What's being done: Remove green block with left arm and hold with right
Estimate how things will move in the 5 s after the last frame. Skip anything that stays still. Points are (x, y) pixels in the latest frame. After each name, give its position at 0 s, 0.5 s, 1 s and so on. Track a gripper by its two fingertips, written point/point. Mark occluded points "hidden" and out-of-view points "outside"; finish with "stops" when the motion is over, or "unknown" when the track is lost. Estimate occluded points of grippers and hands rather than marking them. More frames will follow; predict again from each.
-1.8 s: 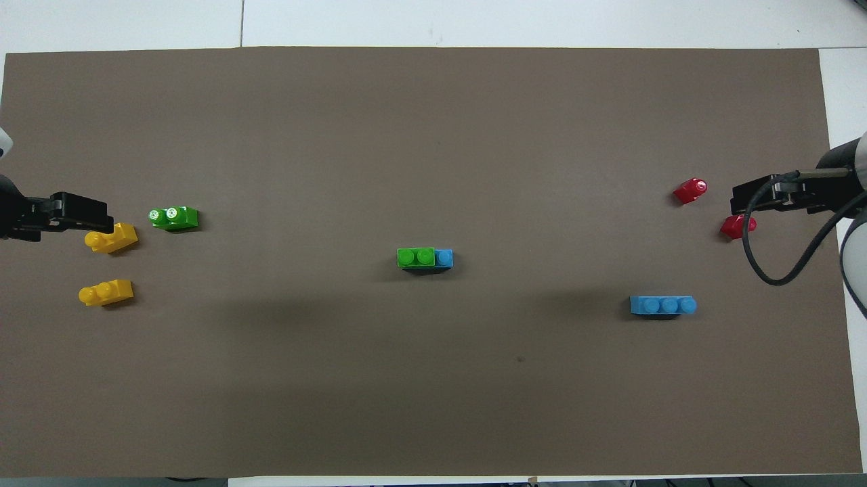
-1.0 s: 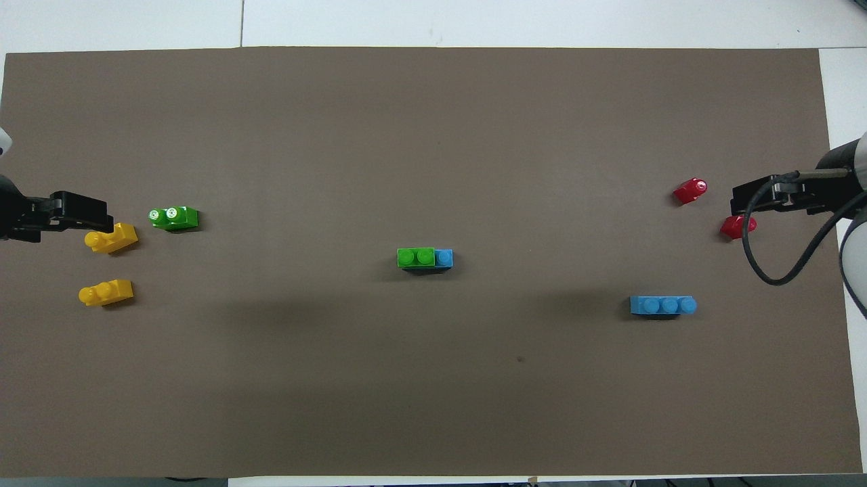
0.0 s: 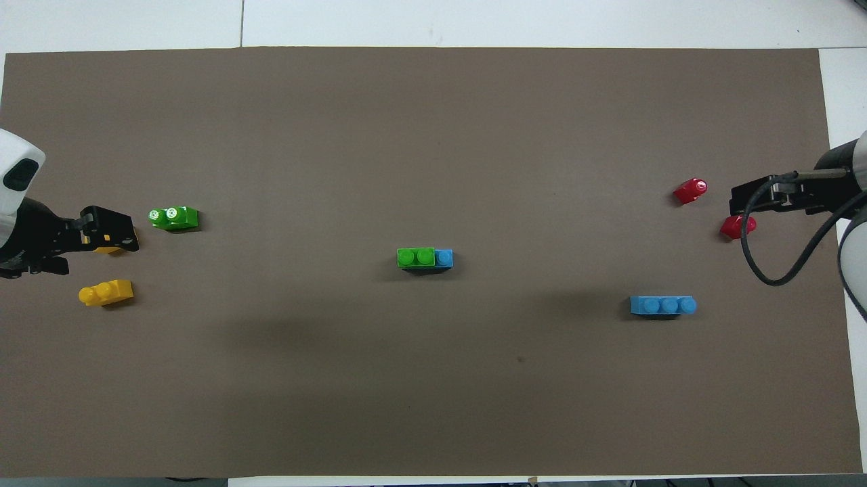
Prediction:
robot's left gripper: (129, 243)/(63, 267) (177, 230)/(122, 271) (278, 216)/(257, 275) (337, 209)/(344, 270) (389, 225)/(397, 278) (391, 233)/(398, 285) (391, 235)/(399, 285) (392, 234)/(401, 283) (393, 232)/(401, 280) (404, 227)/(413, 275) (409, 233)/(417, 280)
robot's right gripper: (807, 205)/(736, 206) (727, 243)/(674, 202) (623, 276)/(595, 219) (562, 271)/(551, 214) (510, 266)/(503, 212) (478, 265)/(474, 214) (469, 273)/(465, 223) (457, 283)/(452, 234) (444, 288)/(438, 241) (447, 287)/(442, 240) (446, 277)/(443, 249)

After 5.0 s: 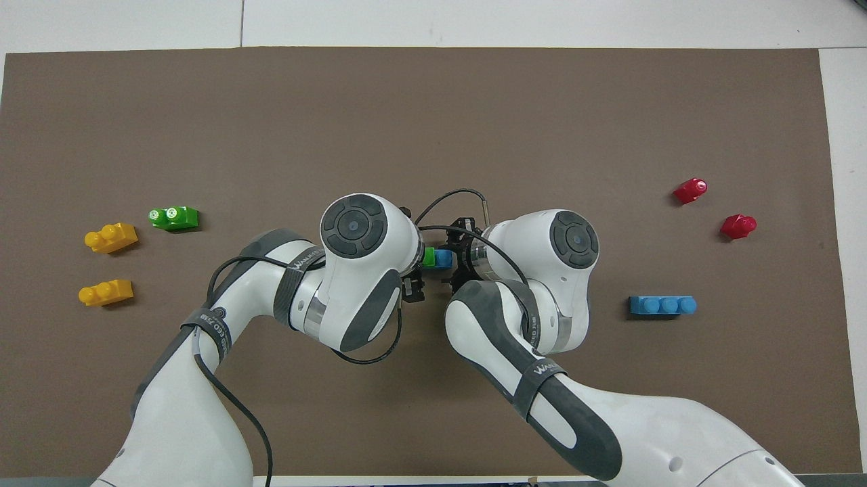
green block: (416, 257) (415, 262) (415, 262) (415, 262) (415, 262) (408, 259) (388, 249) (324, 265) (241, 288) (173, 298) (166, 295)
long blue block: (425, 260) (423, 264) (423, 264) (423, 264) (423, 264) (423, 264) (423, 264) (449, 248) (518, 229) (605, 228) (632, 240)
robot's left gripper: (409, 233)/(417, 280) (408, 232)/(416, 280) (410, 243)/(415, 278) (412, 245)/(414, 276) (412, 249)/(414, 275) (413, 253)/(414, 271) (387, 235)/(387, 255) (316, 258)/(308, 278) (225, 279)/(207, 294) (173, 287)/(153, 292) (171, 287)/(152, 290)
robot's right gripper: (446, 278)/(443, 248) (444, 272)/(442, 254) (444, 272)/(442, 254) (444, 272)/(442, 254) (444, 272)/(442, 254) (444, 271)/(442, 254) (443, 271)/(442, 253) (465, 257)/(463, 239) (563, 233)/(560, 214) (632, 239)/(629, 220) (652, 250)/(649, 232)

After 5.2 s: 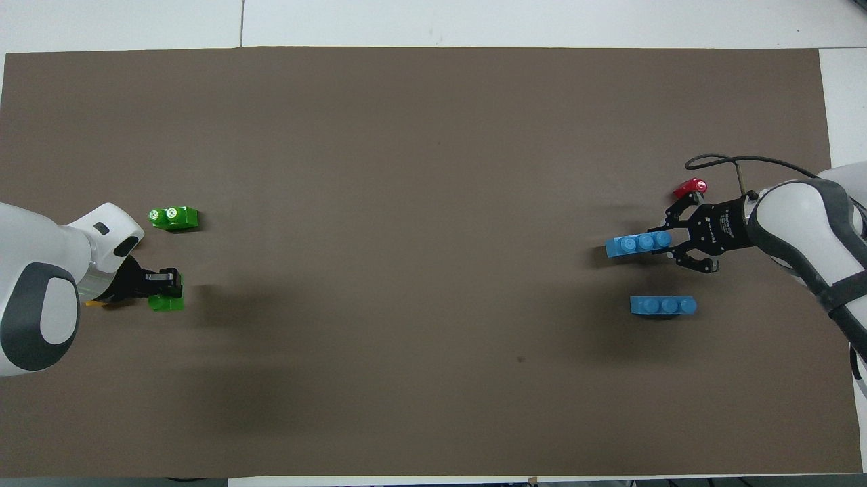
robot's left gripper: (174, 289)/(155, 291) (185, 291)/(168, 293) (188, 294)/(169, 296) (192, 282)/(142, 287) (156, 259)/(99, 265) (119, 244)/(54, 250) (121, 239)/(55, 245) (127, 221)/(60, 225) (129, 236)/(62, 241) (138, 233)/(71, 238) (130, 227)/(63, 232)
robot's right gripper: (653, 250)/(650, 232) (659, 249)/(656, 232) (659, 249)/(655, 232) (665, 255)/(657, 216) (681, 242)/(673, 190) (723, 208)/(702, 151) (768, 198)/(715, 159) (801, 197)/(732, 187) (807, 198)/(738, 190) (815, 196)/(743, 192) (818, 196)/(746, 192)

